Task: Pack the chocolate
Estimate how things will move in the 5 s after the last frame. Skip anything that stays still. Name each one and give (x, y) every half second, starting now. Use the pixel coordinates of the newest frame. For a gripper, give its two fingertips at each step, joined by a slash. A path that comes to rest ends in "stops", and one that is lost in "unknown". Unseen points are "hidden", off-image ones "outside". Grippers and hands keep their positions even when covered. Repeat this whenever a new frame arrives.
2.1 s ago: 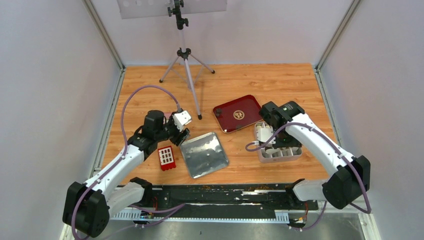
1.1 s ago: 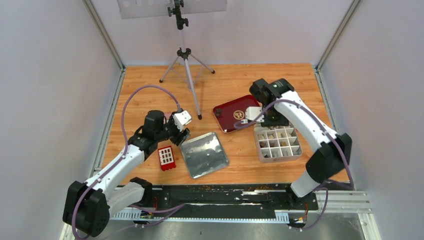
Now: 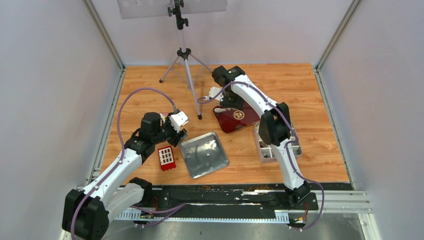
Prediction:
white-tipped metal tongs: (232, 109) (234, 110) (236, 110) (244, 113) (275, 130) (284, 145) (282, 141) (271, 121) (244, 109) (234, 112) (237, 112)
robot's left gripper: (180, 126)/(187, 135) (180, 127)/(187, 136) (180, 127)/(187, 136) (180, 127)/(188, 137) (182, 128)/(189, 137) (182, 127)/(189, 136) (182, 127)/(189, 136) (198, 121)/(201, 134) (223, 112)/(220, 123) (237, 108)/(233, 117) (228, 104)/(225, 113)
robot's right gripper: (242, 109)/(243, 104) (242, 114)/(243, 109) (245, 114)/(245, 111) (256, 111)/(256, 107) (296, 133)/(296, 130) (312, 145)/(312, 142) (309, 146)/(309, 140) (288, 122)/(288, 118) (245, 115)/(247, 112) (240, 116)/(241, 114) (242, 117)/(244, 114)

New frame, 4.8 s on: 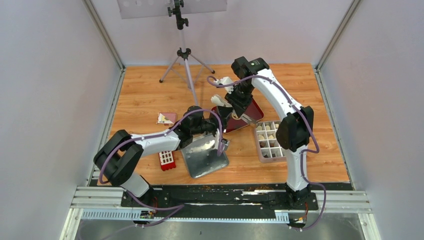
white-tipped metal tongs: (235, 111) (240, 113) (241, 115) (245, 113) (245, 113) (240, 111) (235, 108) (235, 109) (234, 111) stops
robot's left gripper: (233, 108)/(230, 117) (230, 105)/(227, 113) (233, 105)/(232, 108) (230, 105)/(231, 110) (229, 106)/(230, 110) (213, 100)/(217, 117) (174, 110)/(188, 124) (168, 112)/(182, 125) stops
robot's right gripper: (240, 116)/(241, 114) (244, 117)/(245, 115) (243, 119)/(245, 116) (244, 117)/(247, 113) (247, 117)/(249, 115) (251, 111)/(253, 108) (242, 111)/(244, 108) (242, 113)/(244, 109) (240, 115)/(243, 110) stops

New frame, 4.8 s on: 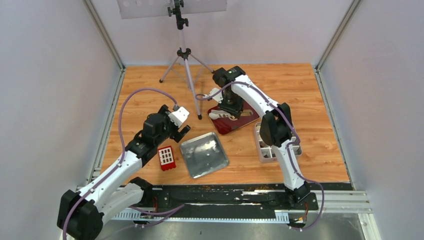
white-tipped metal tongs: (231, 114) (235, 112) (240, 111) (236, 111) (231, 111) (229, 111) stops
robot's right gripper: (239, 118)/(240, 114) (243, 114)/(244, 111) (249, 115)/(251, 111) (239, 113)/(240, 108) (237, 114)/(239, 110) (238, 116)/(239, 113) (236, 115)/(237, 112) (236, 116)/(237, 113) (242, 113)/(243, 110) (236, 113)/(237, 110) (234, 114)/(236, 111)

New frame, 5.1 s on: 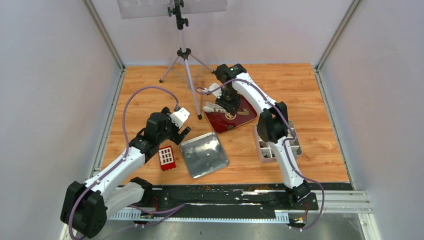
robot's right gripper: (234, 115)/(236, 112) (235, 118)/(237, 114) (235, 118)/(237, 114) (235, 118)/(237, 115) (243, 113)/(244, 110) (239, 114)/(241, 110) (235, 115)/(236, 113) (234, 116)/(236, 112) (232, 118)/(234, 114) (234, 118)/(236, 115) (237, 117)/(239, 114)

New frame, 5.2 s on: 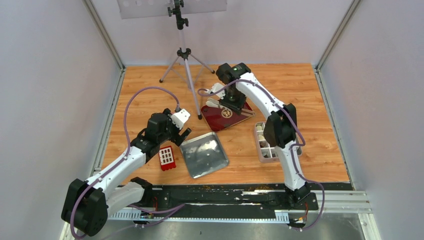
dark red tray: (227, 113) (227, 113) (227, 113) (228, 113) (236, 112) (231, 111) stops
white-tipped metal tongs: (231, 108) (239, 105) (260, 100) (270, 99) (270, 99) (269, 99) (268, 98) (257, 108) (248, 110) stops
robot's left gripper: (172, 121)/(185, 133) (190, 108)/(201, 121) (211, 96)/(223, 103) (209, 103)/(215, 107) (222, 109)/(222, 109) (221, 107)/(221, 107) (215, 109)/(216, 109) (205, 107)/(212, 122) (234, 104)/(230, 119) (243, 103)/(240, 109) (241, 102)/(241, 107)
robot's right gripper: (240, 114)/(241, 111) (249, 112)/(251, 109) (268, 108)/(270, 105) (277, 109)/(280, 106) (277, 108)/(280, 106) (277, 107)/(280, 104) (275, 107)/(278, 104) (263, 117)/(266, 114) (252, 120)/(254, 118) (251, 121)/(253, 119) (251, 119)/(255, 115)

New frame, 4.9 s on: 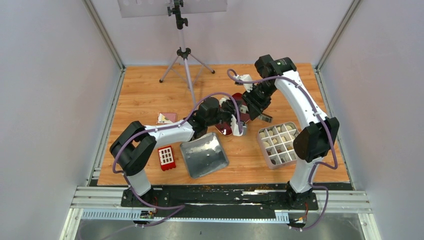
white-tipped metal tongs: (249, 111) (250, 111) (247, 112) (243, 113) (239, 115) (237, 117) (237, 120) (237, 121) (237, 120) (243, 117) (248, 115)
robot's left gripper: (242, 102)/(241, 106) (240, 103)/(240, 108) (240, 102)/(240, 106) (203, 101)/(209, 119) (177, 115)/(189, 131) (173, 114)/(185, 129) (172, 114)/(185, 129) (172, 114)/(185, 129) (172, 116)/(185, 131) (175, 116)/(187, 131) (177, 118)/(189, 133)
robot's right gripper: (251, 119)/(255, 116) (251, 119)/(255, 115) (252, 116)/(254, 114) (254, 115)/(257, 112) (245, 117)/(248, 113) (245, 121)/(247, 117) (245, 124)/(247, 120) (245, 125)/(247, 120) (246, 124)/(247, 120) (260, 124)/(261, 120) (255, 118)/(257, 113)

